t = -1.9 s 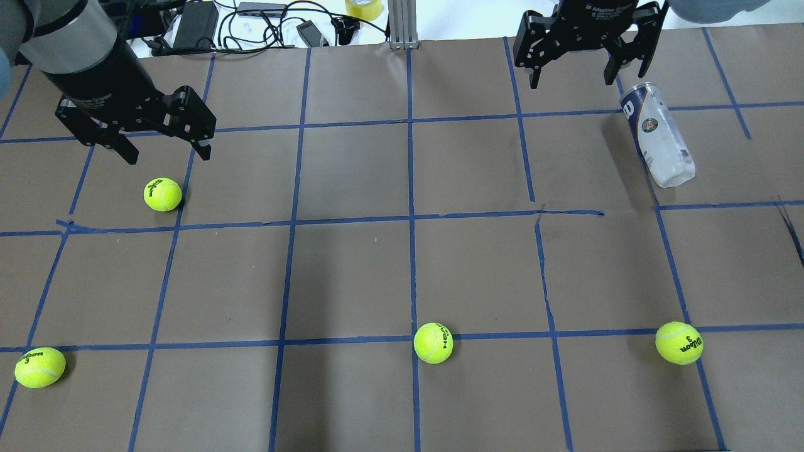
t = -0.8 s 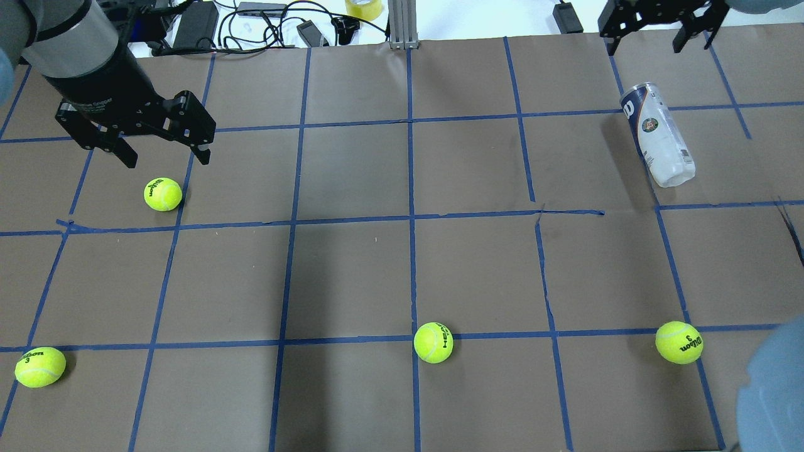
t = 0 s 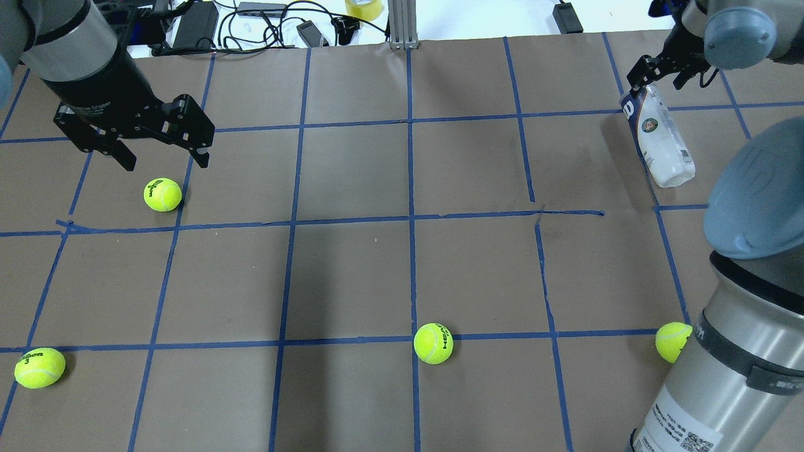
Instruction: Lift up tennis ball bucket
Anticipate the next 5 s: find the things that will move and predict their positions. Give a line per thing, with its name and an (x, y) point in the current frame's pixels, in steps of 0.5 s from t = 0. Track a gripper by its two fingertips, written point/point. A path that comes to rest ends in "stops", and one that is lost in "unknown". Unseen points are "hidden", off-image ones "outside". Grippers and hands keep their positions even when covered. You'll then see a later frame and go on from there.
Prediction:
white and blue tennis ball can: (658, 134) (658, 134) (658, 134) (654, 131) (635, 118) (591, 113) (479, 131) (409, 152) (377, 172) (375, 177) (374, 178)
robot's left gripper: (136, 166)/(204, 162) (133, 163)/(201, 160) (128, 159)/(196, 156) (125, 156)/(194, 152) (121, 152)/(190, 147) (107, 148)/(176, 141) (98, 148)/(167, 140) (90, 147)/(157, 137) stops
robot's right gripper: (636, 91)/(677, 83) (629, 101)/(667, 93) (624, 105)/(661, 97) (622, 103)/(654, 96) (613, 87)/(643, 80) (527, 68)/(557, 53) (392, 115)/(415, 90) (350, 158)/(356, 126) (327, 191)/(322, 159) (337, 189)/(332, 151) (398, 116)/(403, 77)

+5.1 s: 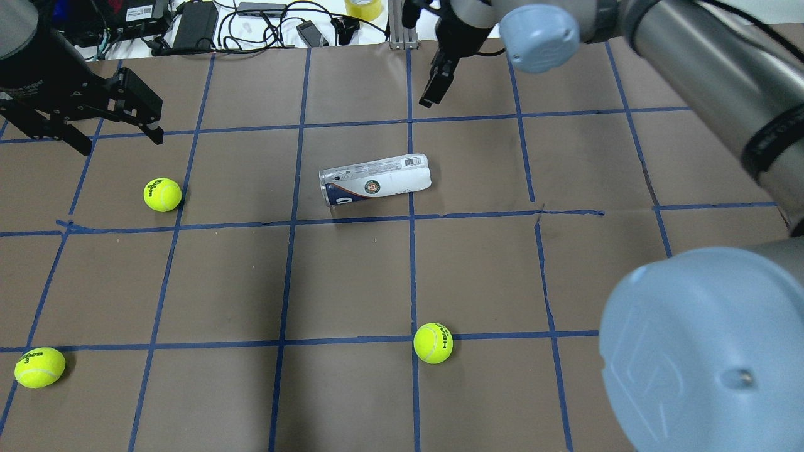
white and blue tennis ball can: (374, 178) (374, 178) (374, 178) (374, 178) (374, 178) (374, 178) (376, 176) (368, 161) (332, 126) (304, 114) (319, 126)
robot's left gripper: (93, 150)/(159, 139) (149, 148)/(204, 131) (230, 149)/(269, 129) (275, 163)/(308, 143) (307, 179)/(338, 161) (326, 186)/(355, 165) (340, 180)/(361, 160) (342, 148)/(348, 141) (322, 97)/(324, 95) (309, 83)/(312, 82) (326, 97)/(329, 97)
robot's right gripper: (424, 103)/(436, 66) (513, 84)/(554, 51) (538, 76)/(602, 60) (543, 97)/(610, 85) (560, 84)/(629, 75) (571, 86)/(641, 78) stops

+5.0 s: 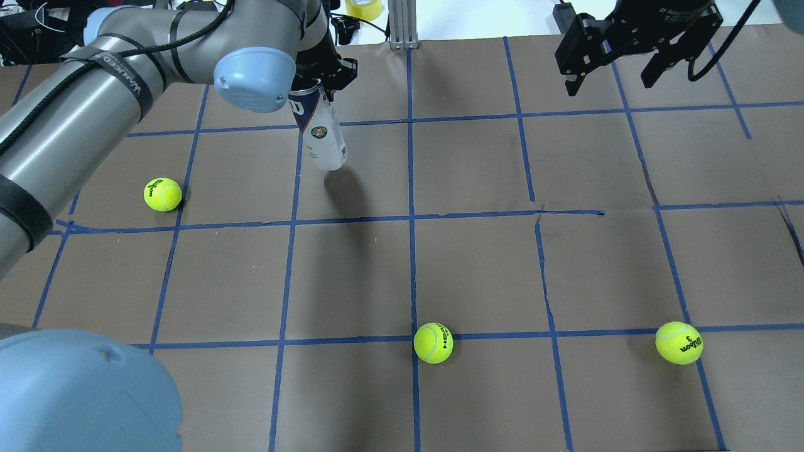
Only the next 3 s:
white and blue tennis ball can: (319, 126) (325, 128) (332, 130) stops
robot's left gripper: (326, 97)/(329, 97) (343, 110)/(346, 110) (347, 115)/(352, 115) (328, 104)/(367, 106) (276, 76)/(333, 76) (182, 89)/(243, 82) (145, 125)/(208, 115)

